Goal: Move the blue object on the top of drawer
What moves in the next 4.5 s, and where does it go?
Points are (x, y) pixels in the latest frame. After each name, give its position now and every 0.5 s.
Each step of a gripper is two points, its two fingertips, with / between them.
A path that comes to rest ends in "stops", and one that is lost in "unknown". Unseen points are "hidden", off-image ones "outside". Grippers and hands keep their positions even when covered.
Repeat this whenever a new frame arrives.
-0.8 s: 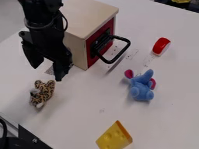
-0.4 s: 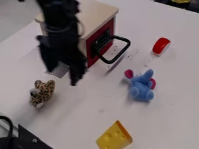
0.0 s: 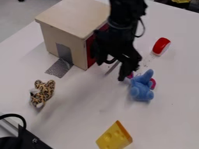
blue plush mouse: (141, 86) (141, 86) (141, 86) (135, 74) (129, 62) (115, 45) (68, 11) (64, 10) (67, 10) (69, 11)
black robot gripper: (99, 65)/(121, 81) (125, 61)/(146, 75) (136, 71)/(156, 84) (131, 61)/(147, 71) (127, 51)/(138, 58) (114, 36)/(122, 41) (67, 1)/(75, 6) (62, 2)/(70, 7) outside outside

